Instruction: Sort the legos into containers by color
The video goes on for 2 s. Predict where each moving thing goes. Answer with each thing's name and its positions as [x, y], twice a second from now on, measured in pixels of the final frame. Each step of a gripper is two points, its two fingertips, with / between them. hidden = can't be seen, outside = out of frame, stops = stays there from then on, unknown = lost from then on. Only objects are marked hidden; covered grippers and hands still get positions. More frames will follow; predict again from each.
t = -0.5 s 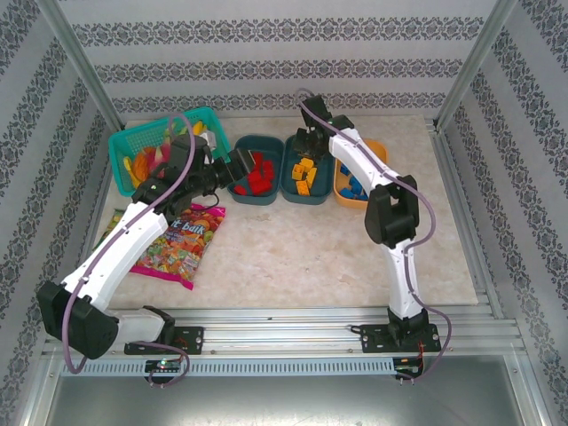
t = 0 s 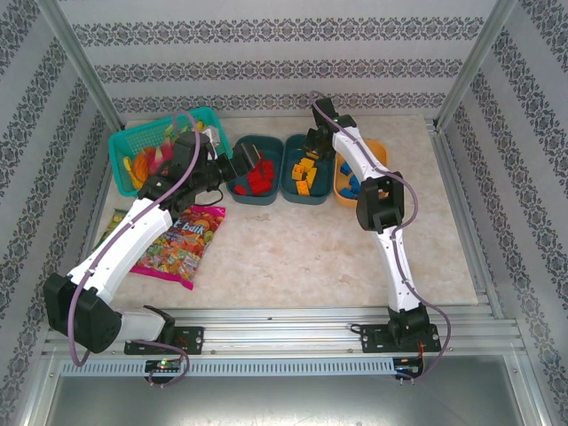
robot's left gripper: [229, 169]/[255, 155] [228, 168]/[253, 155] [197, 189]/[226, 176] [155, 226]/[191, 220] [152, 230]/[185, 226]
robot's right gripper: [309, 150]/[319, 154] [304, 150]/[320, 157] [319, 130]/[350, 142] [377, 211]/[411, 218] [367, 203]/[398, 204]

